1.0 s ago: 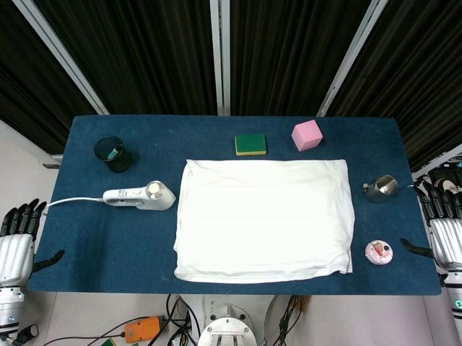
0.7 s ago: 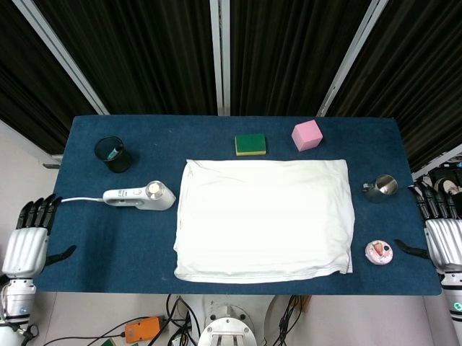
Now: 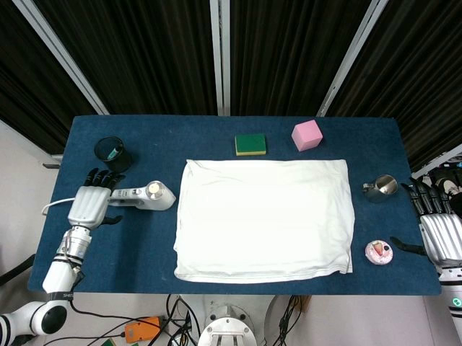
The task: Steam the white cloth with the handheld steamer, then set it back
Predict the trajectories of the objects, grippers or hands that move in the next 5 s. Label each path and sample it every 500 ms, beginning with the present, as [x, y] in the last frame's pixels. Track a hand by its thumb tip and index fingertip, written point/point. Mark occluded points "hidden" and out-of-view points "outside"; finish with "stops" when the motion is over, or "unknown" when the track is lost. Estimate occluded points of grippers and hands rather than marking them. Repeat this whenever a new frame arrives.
white handheld steamer: [142, 197] [142, 197] [142, 197] [140, 199] [139, 201] [142, 203] [161, 209] [196, 219] [213, 225] [194, 211] [187, 214]
left robot hand: [121, 217]/[124, 176] [132, 213]/[137, 180] [132, 211]/[136, 185] [135, 211]/[138, 189] [133, 212]/[137, 193] [138, 216]/[142, 195] [155, 221]/[157, 199] [190, 229]/[193, 207] [212, 233]/[214, 214] [195, 221]/[194, 202] [188, 223]/[186, 204]
right robot hand: [391, 237]/[401, 184] [391, 238]/[401, 185] [388, 238]/[398, 185] [388, 238]/[398, 185] [388, 237]/[399, 185] [386, 241]/[395, 187] [365, 254]/[362, 204] [336, 264]/[320, 231] [331, 260]/[313, 237] stops

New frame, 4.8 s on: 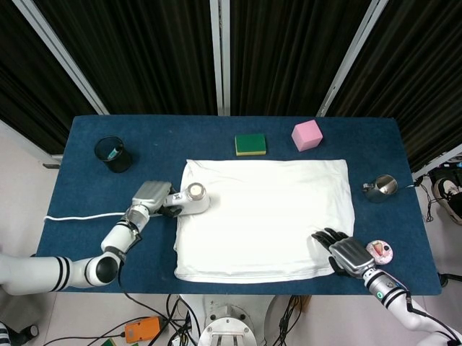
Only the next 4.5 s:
white handheld steamer: [178, 202] [201, 231] [211, 236] [186, 227] [184, 225] [199, 229] [177, 220] [142, 207] stops
left robot hand: [178, 212]/[175, 193] [202, 240]/[201, 221] [213, 245]/[212, 228] [188, 236]/[185, 218] [187, 234]/[183, 217] [202, 238]/[199, 221] [180, 229]/[174, 212] [145, 217]/[136, 201] [138, 222]/[131, 197] [112, 223]/[98, 179]
right robot hand: [329, 257]/[311, 235] [330, 258]/[313, 235] [330, 257]/[313, 234] [329, 256]/[312, 233] [330, 255]/[312, 233] [330, 254]/[313, 232] [330, 252]/[313, 229] [335, 247]/[318, 222] [351, 238]/[340, 203] [376, 235]/[377, 192]

